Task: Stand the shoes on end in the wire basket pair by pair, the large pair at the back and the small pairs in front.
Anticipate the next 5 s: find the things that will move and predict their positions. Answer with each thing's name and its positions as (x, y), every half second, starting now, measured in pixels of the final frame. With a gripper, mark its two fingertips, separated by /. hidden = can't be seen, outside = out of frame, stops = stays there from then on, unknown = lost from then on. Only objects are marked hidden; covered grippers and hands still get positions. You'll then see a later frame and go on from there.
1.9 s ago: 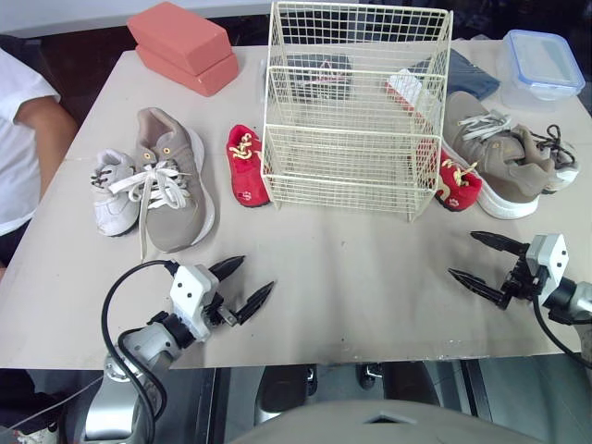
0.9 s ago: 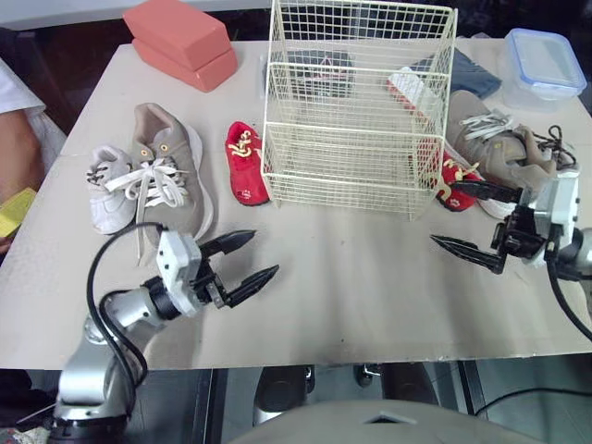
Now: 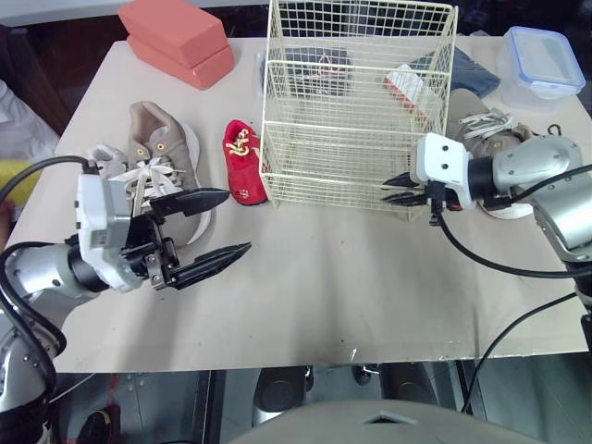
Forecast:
large beige sneaker: (494, 155) (494, 155) (494, 155) (494, 155) (491, 155) (491, 155) (489, 153) (540, 56) (457, 72) (338, 122) (316, 164)
left gripper: (230, 192)/(252, 244) (225, 191)/(245, 243) (216, 181)/(240, 229) (264, 159)/(282, 216) (290, 147)/(305, 208) (290, 149)/(307, 210) (293, 148)/(308, 209) (288, 140)/(304, 201) (244, 104)/(263, 167) (191, 61)/(213, 127) (278, 118)/(283, 172)
right gripper: (383, 183)/(381, 199) (385, 183)/(384, 193) (386, 154)/(384, 208) (515, 130)/(477, 172) (551, 158)/(509, 172) (543, 159)/(510, 171) (527, 161)/(515, 170) outside outside (427, 108)/(422, 113) (392, 147)/(385, 154)

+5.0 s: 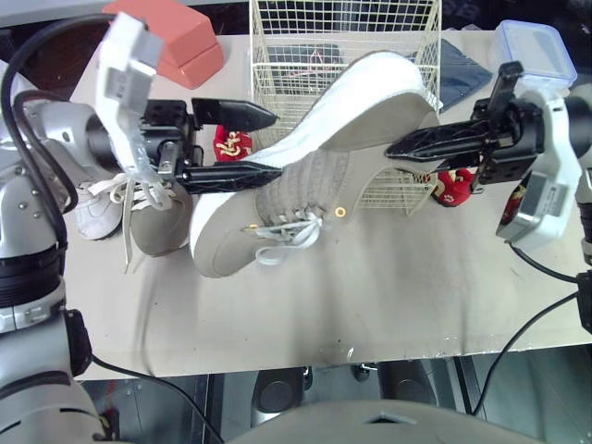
large beige sneaker: (316, 164) (322, 178) (333, 160) (345, 142) (356, 125) (354, 128) (357, 128) (377, 77) (413, 13) (417, 18) (411, 39)
left gripper: (278, 118)/(283, 172) (285, 161)/(292, 209) (296, 154)/(304, 195) (308, 147)/(315, 180) (319, 141)/(327, 166) (318, 142)/(325, 166) (319, 136)/(329, 171) (302, 104)/(314, 152) (281, 82)/(307, 126) (265, 76)/(297, 118) (253, 76)/(289, 117)
right gripper: (392, 147)/(385, 154) (377, 161)/(370, 166) (394, 142)/(383, 159) (411, 122)/(395, 152) (428, 103)/(408, 145) (415, 104)/(400, 123) (403, 105)/(394, 109) (437, 21)/(428, 22) outside outside (457, 12)/(446, 27)

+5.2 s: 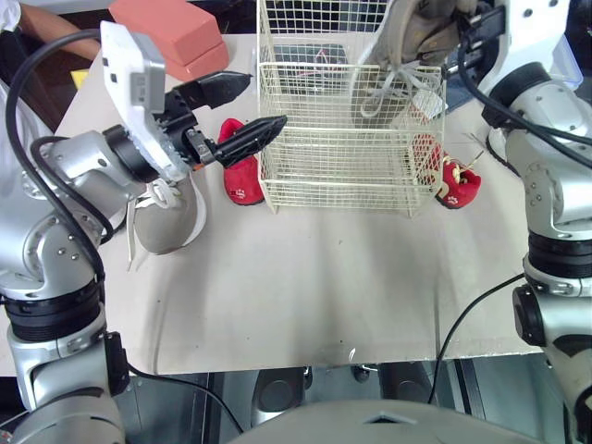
large beige sneaker: (407, 46) (401, 53) (386, 59) stops
large beige sneaker: (166, 177) (160, 179) (160, 179) (160, 179) (160, 179) (160, 179) (161, 177) (164, 176) (165, 184) (162, 185) (136, 138)
left gripper: (252, 77)/(288, 117) (253, 76)/(288, 118) (228, 63)/(268, 103) (162, 89)/(202, 111) (80, 130)/(117, 129) (120, 156)/(149, 154) (129, 159)/(157, 161) (138, 161)/(158, 164) (145, 172)/(153, 176) (139, 172)/(144, 176) (100, 120)/(104, 125)
right gripper: (458, 17)/(444, 37) (462, 23)/(438, 48) (504, 9)/(438, 46) (462, 66)/(413, 108) (377, 161)/(352, 216) (375, 154)/(350, 210) (373, 151)/(345, 207) (371, 150)/(342, 206) (370, 151)/(340, 206) (368, 157)/(340, 213) (369, 151)/(344, 209)

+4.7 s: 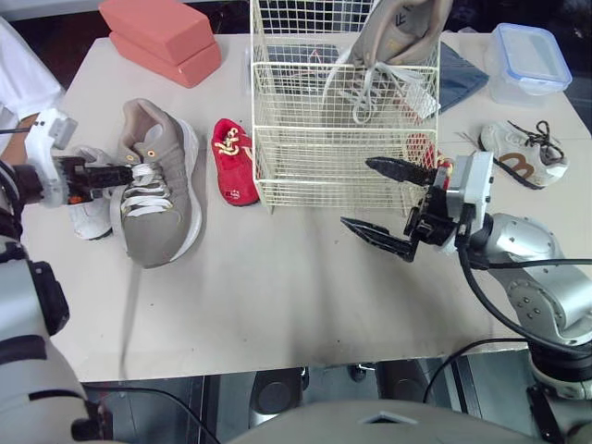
large beige sneaker: (159, 183) (121, 108) (162, 34) (258, 4) (304, 21) (311, 46) (310, 54) (311, 59) stops
left gripper: (134, 171)/(139, 175) (77, 86)/(81, 92) outside outside outside (280, 3)/(287, 6) (277, 19)/(297, 31) (263, 32)/(308, 59) (260, 54)/(303, 84) (296, 114)/(322, 155) (324, 162)/(337, 212)
right gripper: (365, 161)/(340, 218) (372, 144)/(346, 203) (408, 92)/(368, 148) (447, 57)/(392, 108) (459, 58)/(401, 105) (463, 64)/(405, 108) (467, 68)/(410, 112) (469, 72)/(413, 114) (484, 95)/(430, 129) (482, 144)/(435, 165) (481, 183)/(445, 193)

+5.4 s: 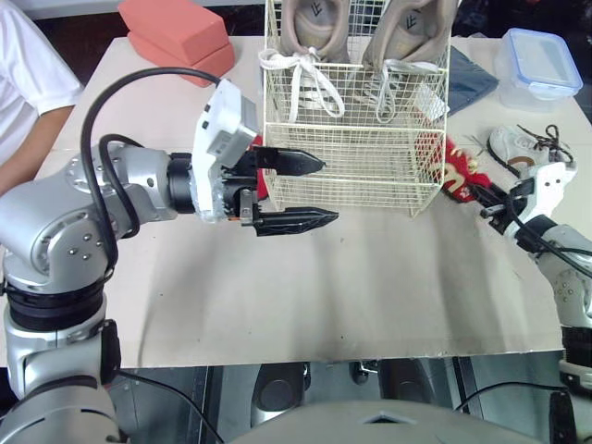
small red shoe: (450, 167) (425, 85) (363, 174) (341, 189) (331, 176) (340, 148) (350, 120) (362, 88) (403, 55) (425, 77) (420, 114)
left gripper: (326, 165)/(339, 215) (299, 141)/(314, 189) (278, 138)/(287, 190) (283, 156)/(290, 196) (294, 178)/(302, 201) (307, 159)/(315, 180) (320, 140)/(329, 160) (324, 124)/(342, 157) (309, 108)/(334, 152) (305, 104)/(330, 149) (313, 109)/(338, 155)
right gripper: (484, 179)/(468, 186) (481, 116)/(469, 127) (416, 174)/(410, 171) (392, 192)/(386, 165) (381, 192)/(375, 141) (386, 155)/(378, 127) (390, 117)/(381, 114) (403, 81)/(393, 89) (450, 38)/(439, 48) (465, 57)/(454, 67) (451, 99)/(438, 107)

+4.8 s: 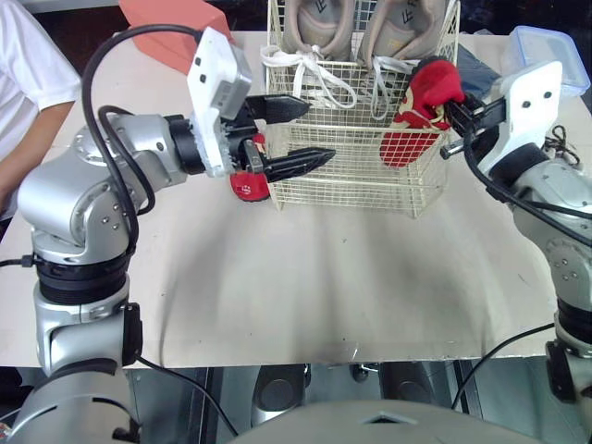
large beige sneaker: (314, 59) (314, 59) (314, 59) (314, 59) (314, 59) (314, 59) (314, 59) (314, 59) (316, 58) (330, 58) (331, 57)
small red shoe: (246, 158) (246, 158) (246, 158) (246, 158) (246, 158) (243, 157) (235, 155) (218, 72) (265, 24) (301, 42) (303, 54)
left gripper: (311, 105)/(336, 152) (316, 114)/(340, 160) (290, 117)/(314, 159) (225, 112)/(255, 131) (211, 139)/(238, 138) (221, 140)/(240, 136) (219, 138)/(229, 137) (175, 34)/(188, 34) (210, 0)/(228, 0) (255, 6)/(274, 13) (275, 16)/(290, 32)
right gripper: (455, 96)/(444, 104) (444, 104)/(430, 111) (485, 96)/(431, 123) (423, 129)/(384, 176) (387, 150)/(354, 202) (390, 147)/(355, 198) (392, 144)/(355, 196) (394, 139)/(357, 190) (401, 129)/(362, 177) (409, 127)/(368, 172) (410, 128)/(368, 172)

